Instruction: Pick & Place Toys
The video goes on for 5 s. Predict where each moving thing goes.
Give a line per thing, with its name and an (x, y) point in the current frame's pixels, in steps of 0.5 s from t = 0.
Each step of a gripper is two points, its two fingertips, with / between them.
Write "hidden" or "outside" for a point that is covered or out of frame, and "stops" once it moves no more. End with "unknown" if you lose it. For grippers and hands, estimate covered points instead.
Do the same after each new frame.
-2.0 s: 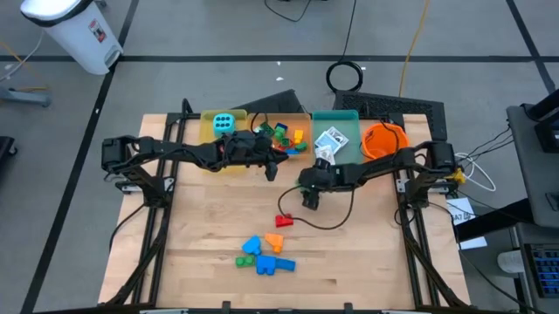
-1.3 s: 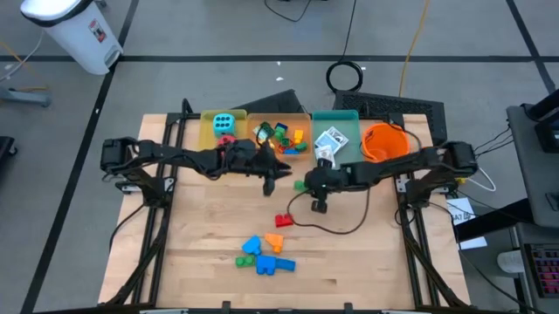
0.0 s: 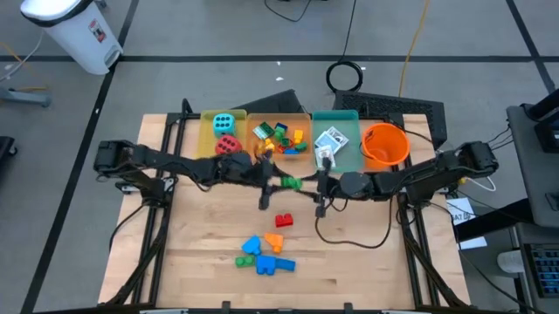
green toy block: (291, 183) (279, 136) (276, 133) (273, 137) stops
red toy block: (284, 221) (284, 221) (284, 221) (284, 221) (284, 221) (284, 221) (284, 221) (296, 198) (306, 179) (304, 174) (302, 162)
robot's left gripper: (293, 177)/(293, 185) (278, 133)/(281, 140) (267, 125)/(271, 129) (260, 117)/(271, 128) (265, 136)/(273, 147) (270, 145)/(277, 158) (270, 145)/(277, 158) (283, 150)/(289, 163) (297, 158)/(302, 167) (313, 173)/(316, 182) (314, 169)/(315, 174)
robot's right gripper: (297, 191)/(298, 183) (317, 186)/(320, 170) (318, 179)/(322, 165) (318, 180)/(322, 165) (295, 210)/(295, 196) (285, 227)/(282, 213) (285, 224)/(283, 214) (298, 209)/(297, 202) (305, 180)/(307, 173) (304, 176)/(307, 169) (304, 177)/(309, 167)

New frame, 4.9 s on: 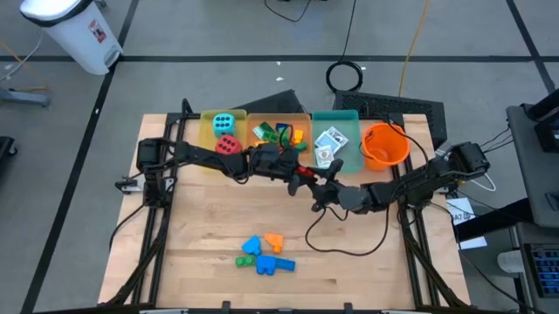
red toy block: (305, 173) (294, 135) (293, 127) (297, 133) (301, 143) stops
long blue toy block: (286, 264) (286, 264) (286, 264) (286, 264) (286, 264) (286, 264) (286, 264) (286, 264) (286, 265) (288, 262) (294, 233)
robot's left gripper: (315, 173)/(316, 178) (300, 129)/(302, 135) (299, 125)/(303, 129) (297, 129)/(303, 134) (291, 129)/(298, 137) (262, 153)/(263, 169) (238, 168)/(236, 183) stops
robot's right gripper: (304, 177)/(307, 169) (310, 174)/(317, 163) (310, 179)/(314, 168) (311, 179)/(315, 167) (311, 179)/(315, 168) (310, 187)/(314, 175) (297, 244)/(296, 225) (293, 279)/(290, 261) (290, 269)/(289, 255) (294, 271)/(292, 266) (304, 237)/(304, 231)

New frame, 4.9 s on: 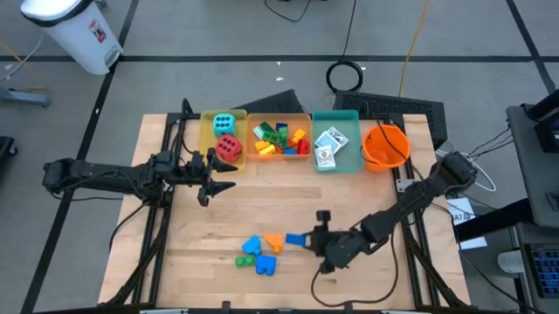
long blue toy block: (295, 240) (288, 208) (285, 187) (281, 166) (281, 173) (282, 182) (283, 183) (282, 173) (271, 131) (267, 131) (262, 139)
robot's left gripper: (238, 168)/(236, 183) (237, 166)/(236, 182) (242, 144)/(246, 157) (267, 147)/(269, 156) (276, 167)/(276, 176) (278, 182)/(279, 192) (289, 183)/(291, 192) (289, 172)/(290, 175) (280, 132)/(281, 136) (269, 131)/(272, 133) (265, 135)/(268, 137)
robot's right gripper: (303, 246)/(303, 239) (296, 212)/(296, 206) (289, 172)/(290, 167) (287, 164)/(288, 159) (287, 176)/(288, 171) (289, 189)/(290, 184) (291, 188)/(292, 182) (290, 189)/(292, 182) (293, 195)/(295, 181) (296, 184)/(298, 171) (301, 174)/(303, 162)

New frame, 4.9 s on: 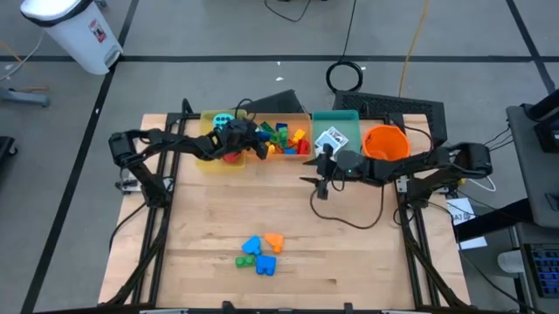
long blue toy block: (262, 137) (260, 147) stops
green studded toy block: (245, 261) (245, 261) (245, 261) (245, 261) (245, 261) (245, 260) (250, 256) (251, 248) (252, 240) (255, 239) (257, 238)
light blue triangular toy block: (252, 246) (252, 246) (252, 246) (252, 246) (252, 246) (252, 246) (253, 243) (255, 235) (257, 227) (260, 225) (263, 222)
robot's left gripper: (266, 135)/(269, 137) (256, 125)/(270, 135) (260, 124)/(270, 134) (267, 147)/(274, 160) (273, 186)/(275, 201) (251, 252)/(246, 270) (243, 260)/(241, 278) (250, 241)/(249, 259) (249, 238)/(249, 255) (254, 231)/(253, 248) (258, 234)/(256, 244)
robot's right gripper: (300, 176)/(302, 165) (303, 170)/(305, 159) (302, 172)/(304, 162) (299, 189)/(299, 177) (300, 212)/(299, 198) (303, 224)/(301, 210) (303, 223)/(301, 209) (303, 224)/(301, 210) (303, 224)/(301, 210) (302, 216)/(301, 202) (299, 205)/(300, 191)

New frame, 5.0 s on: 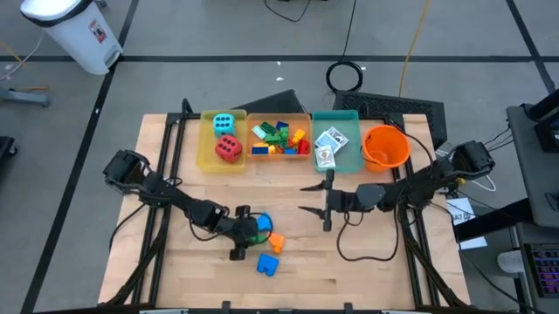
green studded toy block: (257, 238) (265, 217) (271, 199) (271, 193) (271, 191) (276, 177) (288, 149) (293, 142) stops
robot's left gripper: (258, 234)/(256, 244) (263, 222)/(264, 229) (270, 197)/(271, 204) (271, 191)/(271, 199) (271, 188)/(271, 195) (273, 174)/(276, 189) (270, 162)/(274, 181) (271, 167)/(275, 185) (264, 193)/(265, 210) (261, 211)/(264, 228) (264, 206)/(267, 223)
robot's right gripper: (299, 205)/(300, 191) (299, 203)/(300, 188) (287, 205)/(288, 188) (273, 200)/(272, 186) (273, 193)/(273, 187) (276, 189)/(277, 184) (290, 147)/(293, 143) (295, 145)/(300, 138) (294, 162)/(299, 149) (294, 170)/(298, 156) (294, 174)/(298, 161)

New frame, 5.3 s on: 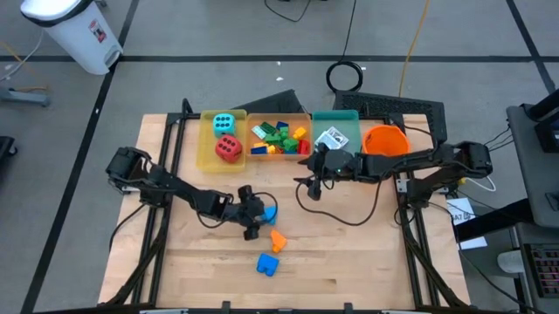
light blue triangular toy block: (268, 215) (270, 215) (272, 213) (274, 211) (277, 208) (279, 197) (277, 175) (265, 138) (260, 136) stops
robot's left gripper: (265, 206)/(267, 221) (272, 205)/(273, 223) (270, 205)/(269, 226) (272, 202)/(273, 221) (277, 205)/(276, 219) (279, 205)/(279, 208) (279, 180)/(279, 183) (267, 143)/(268, 145) (260, 132)/(266, 138) (274, 158)/(278, 175) (276, 225)/(269, 243)
robot's right gripper: (294, 177)/(298, 164) (294, 183)/(297, 169) (294, 183)/(297, 169) (294, 184)/(297, 170) (294, 184)/(297, 170) (294, 184)/(297, 170) (295, 184)/(297, 170) (295, 185)/(298, 171) (295, 185)/(298, 171) (300, 183)/(303, 169) (301, 187)/(303, 173)

